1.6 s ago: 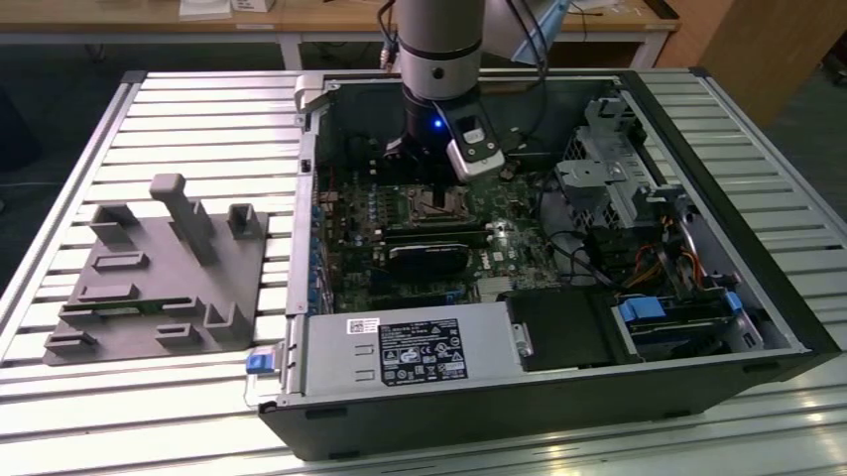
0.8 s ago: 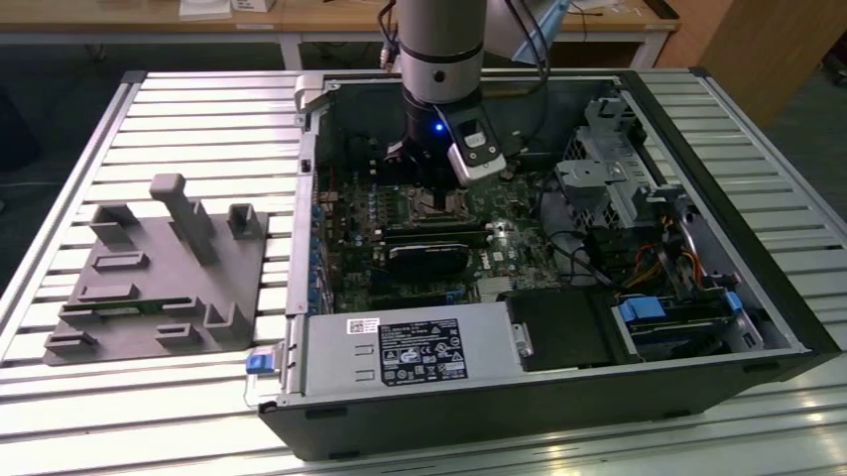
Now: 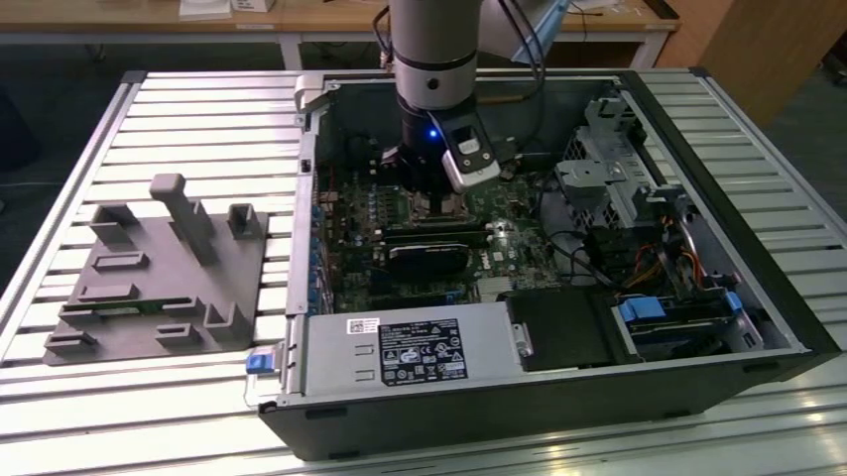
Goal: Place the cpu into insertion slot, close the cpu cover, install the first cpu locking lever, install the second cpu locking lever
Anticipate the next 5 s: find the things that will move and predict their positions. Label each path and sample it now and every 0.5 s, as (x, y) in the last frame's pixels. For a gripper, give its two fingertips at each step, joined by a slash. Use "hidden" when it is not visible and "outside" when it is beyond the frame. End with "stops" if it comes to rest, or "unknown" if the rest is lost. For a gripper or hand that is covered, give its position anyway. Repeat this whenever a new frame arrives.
gripper: (438, 218)/(437, 218) (437, 222)/(436, 222) (434, 226)/(434, 226) (431, 227)/(431, 227) (430, 227)/(430, 227) (430, 228)/(429, 228) (430, 229)/(429, 229) (429, 230)/(428, 230) (425, 230)/(425, 230) (421, 229)/(420, 229) (417, 227)/(416, 227)

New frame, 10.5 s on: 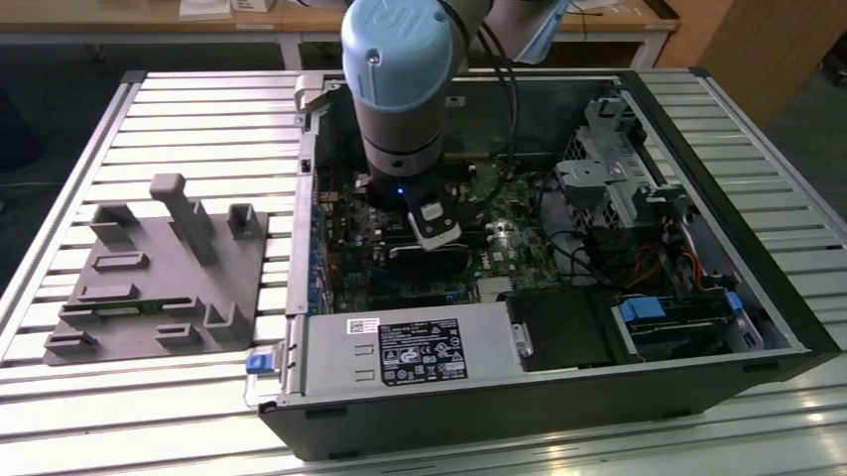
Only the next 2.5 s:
gripper: (411, 228)/(410, 228) (411, 222)/(411, 222) (412, 216)/(411, 216) (419, 222)/(419, 222) (428, 220)/(428, 220) (433, 214)/(432, 214)

